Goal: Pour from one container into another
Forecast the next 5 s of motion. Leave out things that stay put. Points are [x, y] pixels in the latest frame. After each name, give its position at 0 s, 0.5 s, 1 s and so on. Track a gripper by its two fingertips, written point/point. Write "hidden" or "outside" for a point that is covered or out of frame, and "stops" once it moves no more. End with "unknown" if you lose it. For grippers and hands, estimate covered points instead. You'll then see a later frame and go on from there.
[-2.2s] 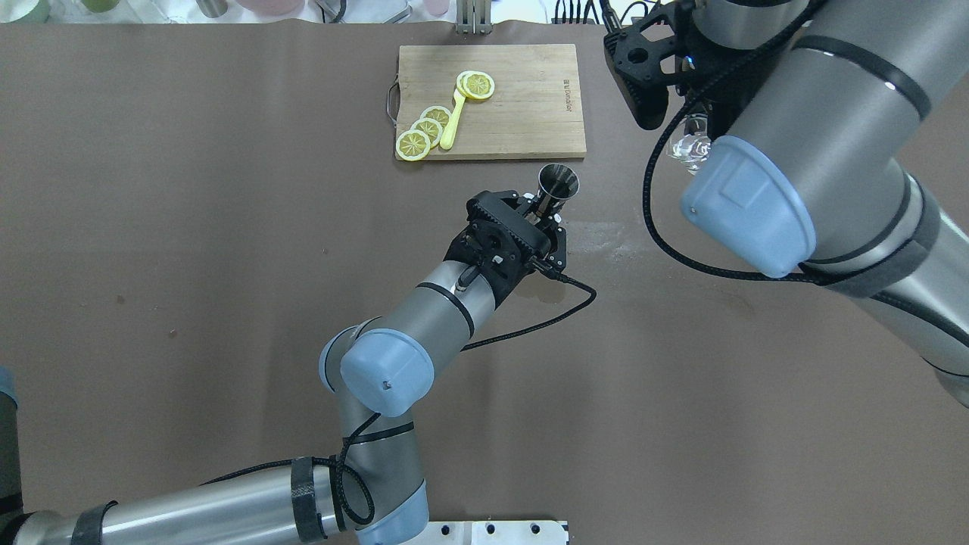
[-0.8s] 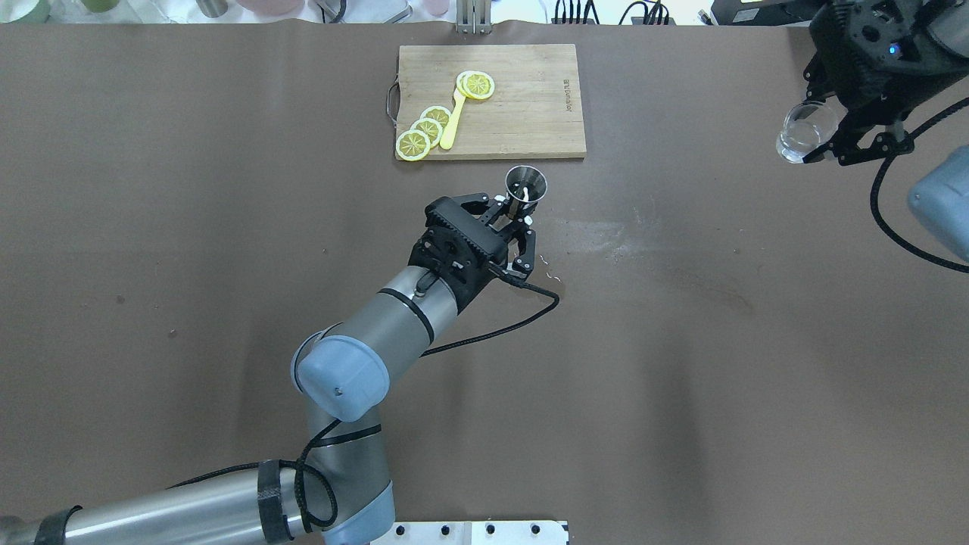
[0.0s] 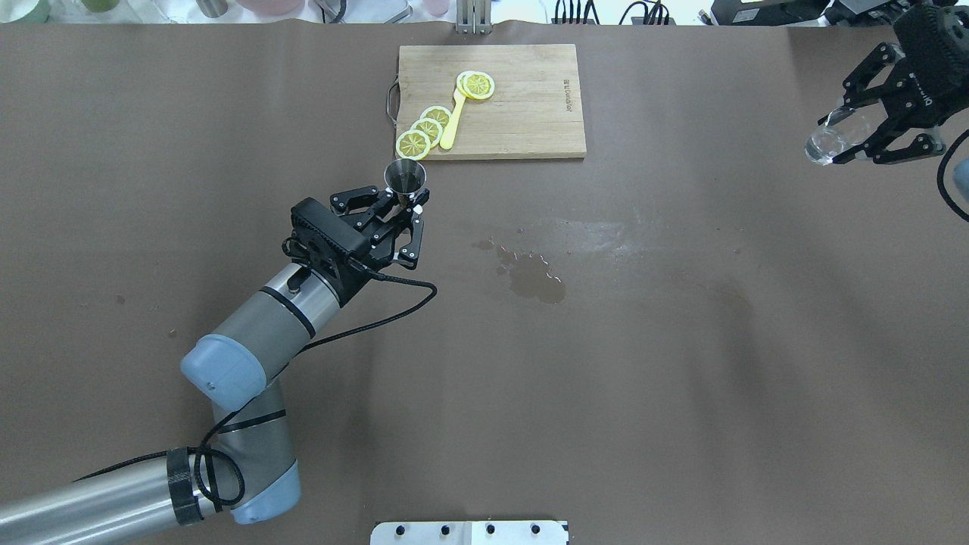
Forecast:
steel double-cone jigger: [410, 194] [354, 199] [267, 213] [207, 220] [176, 223] [154, 236] [132, 249] [111, 261] [96, 274] [88, 281] [89, 280]
small clear glass cup: [836, 138] [854, 135] [846, 146] [846, 158] [834, 157] [785, 164] [736, 172] [690, 179] [683, 183] [678, 185] [676, 187]
robot's left gripper: [415, 182]/[426, 190] [357, 187]/[368, 195] [275, 201]/[286, 208] [216, 206]/[228, 213] [182, 211]/[194, 217] [160, 221]/[171, 227] [141, 229]/[152, 235] [123, 253]/[135, 257] [102, 272]/[114, 276] [97, 267]/[109, 269] [92, 263]/[106, 264]
robot's right gripper: [834, 160]/[822, 128] [854, 155]/[843, 124] [842, 167]/[831, 138] [844, 182]/[833, 154] [830, 171]/[821, 144] [763, 180]/[758, 153] [720, 184]/[716, 157] [687, 196]/[682, 171] [681, 200]/[677, 175] stops

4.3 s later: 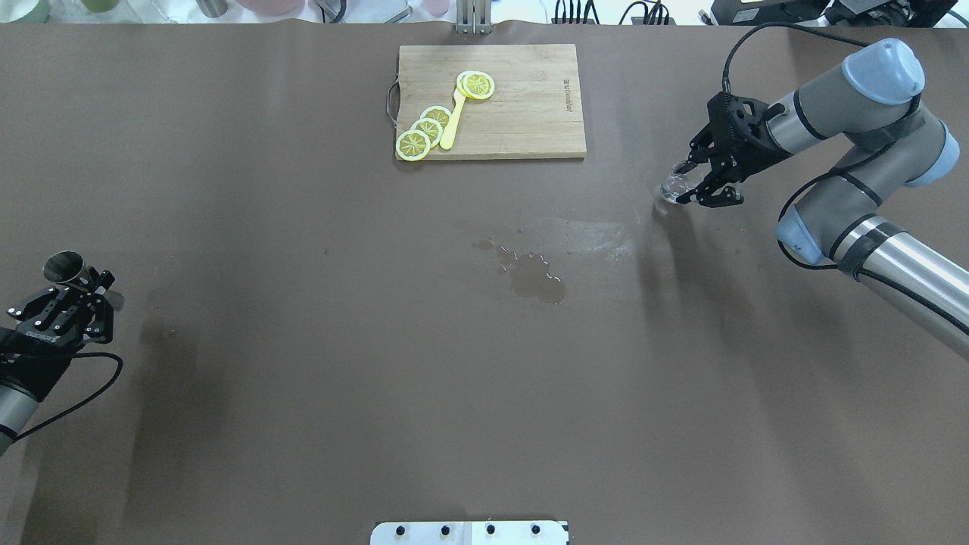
steel double-cone jigger: [88, 282] [88, 281] [89, 279] [91, 279] [98, 283] [105, 286] [110, 287] [106, 282] [98, 266] [97, 252] [99, 239]
robot's left gripper: [98, 270]/[111, 273] [96, 265]/[109, 267] [87, 260]/[101, 261] [99, 266]/[112, 266] [103, 270]/[117, 270] [112, 272]/[125, 271] [118, 274]/[131, 273] [113, 268]/[126, 267] [100, 251]/[113, 250] [94, 228]/[108, 226] [101, 223]/[114, 220]
robot's right gripper: [678, 200]/[675, 175] [676, 205]/[672, 180] [677, 210]/[672, 174] [681, 207]/[673, 160] [715, 164]/[710, 113] [779, 133]/[791, 87] [867, 117]/[902, 84] outside outside outside outside

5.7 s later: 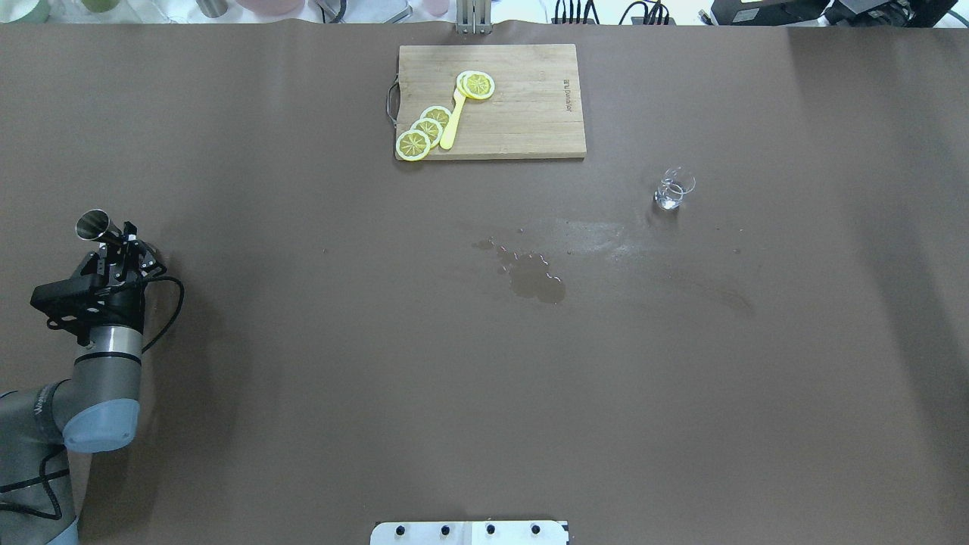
robot's left gripper: [119, 226]/[131, 223] [108, 233]/[148, 224] [92, 250]/[149, 239] [57, 264]/[119, 257] [74, 279]/[142, 275] [138, 323]/[205, 340] [169, 323]/[222, 357] [151, 277]/[199, 304] [122, 242]/[171, 261] [30, 200]/[86, 198] outside

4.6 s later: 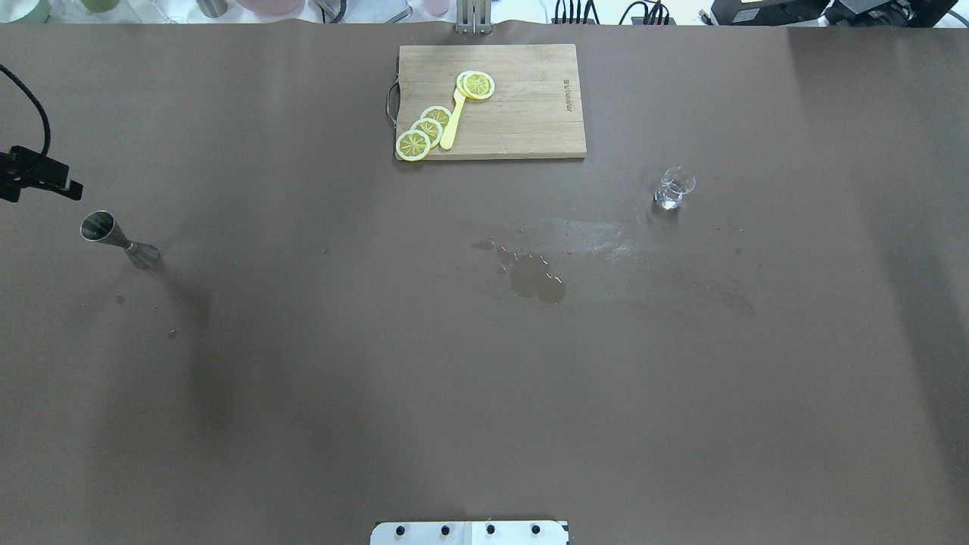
robot's left gripper: [14, 195]/[71, 195] outside outside outside outside stops

